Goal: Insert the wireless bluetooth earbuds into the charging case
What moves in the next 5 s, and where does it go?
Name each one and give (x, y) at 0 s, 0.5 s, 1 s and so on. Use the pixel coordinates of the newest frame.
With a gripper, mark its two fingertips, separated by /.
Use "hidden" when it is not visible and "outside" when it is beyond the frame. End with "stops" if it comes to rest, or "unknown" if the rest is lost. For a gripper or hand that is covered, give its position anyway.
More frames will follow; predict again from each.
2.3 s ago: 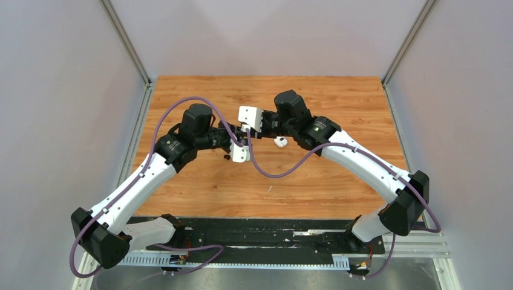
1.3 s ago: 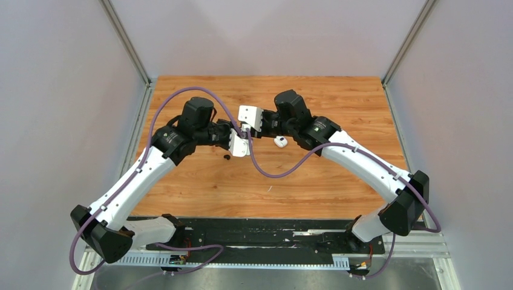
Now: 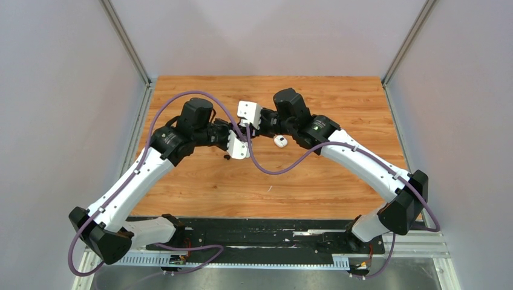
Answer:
robot's left gripper: (241, 130)/(241, 130) (242, 127)/(242, 127) (241, 119)/(241, 126) (240, 115)/(240, 123) (238, 114)/(239, 126) (227, 118)/(235, 138) (235, 128)/(241, 141) (246, 127)/(250, 141) (249, 124)/(251, 132) (251, 130)/(253, 134) (252, 131)/(253, 133)
robot's right gripper: (250, 125)/(250, 123) (249, 122)/(249, 120) (249, 120)/(249, 118) (248, 120)/(248, 118) (247, 118)/(247, 116) (248, 119)/(249, 117) (260, 129)/(260, 127) (258, 128)/(258, 126) (257, 133)/(257, 131) stops

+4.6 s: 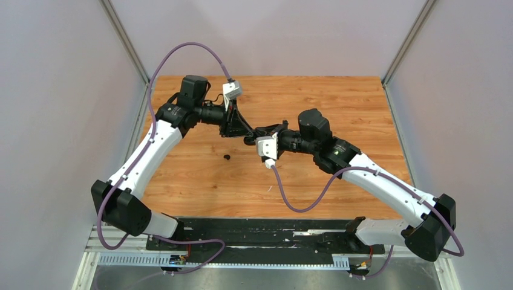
black charging case: (250, 139) (250, 139) (248, 133) (245, 127) (244, 128) (244, 129) (244, 131) (247, 133) (252, 136) stops
robot's left gripper: (252, 130)/(253, 133) (252, 131)/(253, 133) (247, 125)/(248, 127) (241, 119)/(242, 120) (239, 120)/(240, 121) (240, 122)/(240, 122) (241, 123)/(241, 123) (243, 123)/(244, 127) (246, 116)/(249, 126) (249, 130)/(250, 135) (248, 133)/(249, 137)
robot's right gripper: (255, 133)/(255, 131) (255, 133)/(255, 131) (257, 126)/(258, 114) (248, 124)/(261, 100) (252, 124)/(264, 107) (249, 125)/(252, 120) (249, 124)/(250, 122) (250, 125)/(250, 124) (255, 131)/(256, 129) (253, 132)/(253, 130) (252, 133)/(252, 131)

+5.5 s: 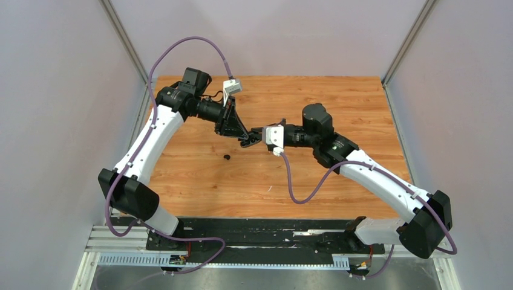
black charging case: (250, 139) (233, 142) (215, 144) (203, 146) (194, 147) (193, 147) (193, 147) (197, 141) (197, 134) stops
robot's left gripper: (248, 134)/(249, 137) (245, 137)/(245, 139) (213, 139)/(215, 141) (194, 141)/(197, 142) (189, 142)/(192, 143) (189, 143)/(192, 144) (189, 143)/(192, 144) (192, 136)/(195, 137) (193, 130)/(196, 130) stops
robot's right gripper: (252, 133)/(252, 131) (256, 134)/(258, 119) (259, 136)/(261, 128) (238, 147)/(243, 141) (229, 150)/(233, 146) (226, 159)/(230, 152) (224, 156)/(224, 155) (238, 155)/(238, 155) (245, 157)/(247, 152) (234, 153)/(240, 148) (228, 162)/(233, 158)

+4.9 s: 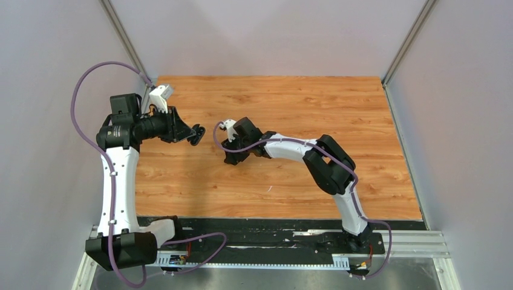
black earbud: (227, 160) (227, 160) hidden (295, 193) (297, 194) hidden hidden hidden hidden hidden hidden
robot's right gripper: (228, 161)/(233, 157) (228, 160)/(232, 157) (236, 161)/(236, 160) (283, 177)/(283, 176) (299, 194)/(297, 192) (298, 182)/(292, 174) (290, 199)/(291, 195) (292, 198)/(293, 195) (295, 198)/(297, 196) stops

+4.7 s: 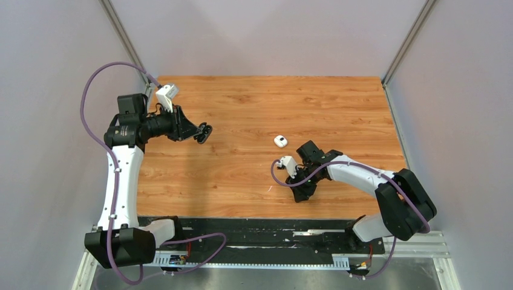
robot's right gripper: (296, 201)/(298, 197) (298, 198)/(300, 195) (299, 197)/(300, 194) (300, 193)/(301, 192) (296, 180)/(297, 180) (296, 189)/(299, 183) (296, 191)/(299, 188) (296, 190)/(298, 186) (296, 189)/(299, 185) (298, 188)/(300, 184) (299, 193)/(301, 188)

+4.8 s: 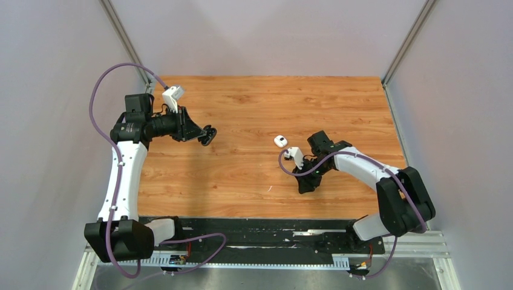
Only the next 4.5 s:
robot's right gripper: (300, 192)/(301, 188) (299, 192)/(301, 187) (299, 190)/(301, 185) (300, 186)/(301, 184) (300, 176)/(300, 174) (298, 181)/(299, 180) (301, 176)/(302, 174) (302, 175)/(304, 172) (306, 171)/(308, 168) (305, 170)/(306, 169)

